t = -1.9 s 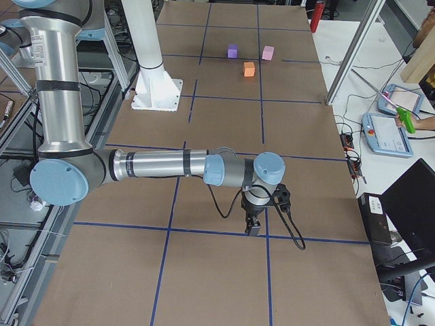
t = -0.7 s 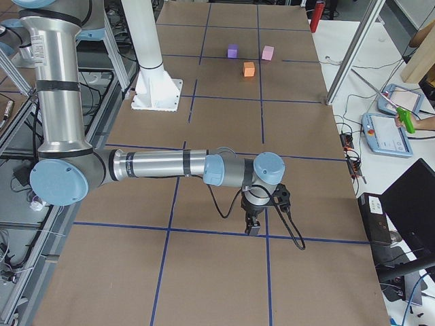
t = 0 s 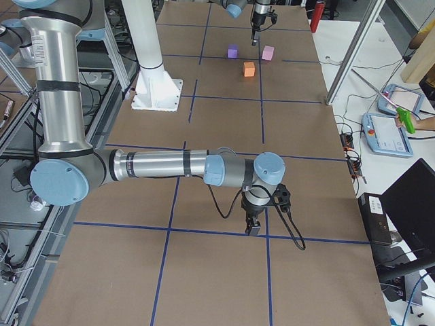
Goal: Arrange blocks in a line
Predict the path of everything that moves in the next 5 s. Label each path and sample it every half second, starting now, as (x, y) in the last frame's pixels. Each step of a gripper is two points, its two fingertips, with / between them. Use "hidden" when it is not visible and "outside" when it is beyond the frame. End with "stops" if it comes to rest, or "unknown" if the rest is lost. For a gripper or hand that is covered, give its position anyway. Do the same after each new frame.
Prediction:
orange block: (249, 69) (249, 69) (249, 69) (249, 69) (249, 69) (249, 70) (250, 63) (252, 47) (252, 38) (252, 41) (252, 45)
robot's left gripper: (250, 43)/(251, 49) (249, 54)/(251, 61) (246, 60)/(249, 67) (245, 64)/(248, 71) (245, 66)/(248, 73) (245, 70)/(247, 75) (248, 63)/(250, 67) (249, 41)/(250, 45) (249, 32)/(248, 37) (250, 38)/(250, 42) (250, 46)/(250, 50)

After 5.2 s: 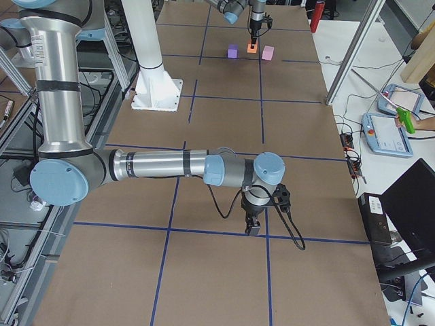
robot's left gripper: (249, 47)/(249, 51) (249, 50)/(249, 54) (249, 51)/(249, 55) (249, 52)/(249, 56) (249, 49)/(249, 56) (253, 39)/(254, 45) (259, 10)/(258, 16) outside outside outside outside

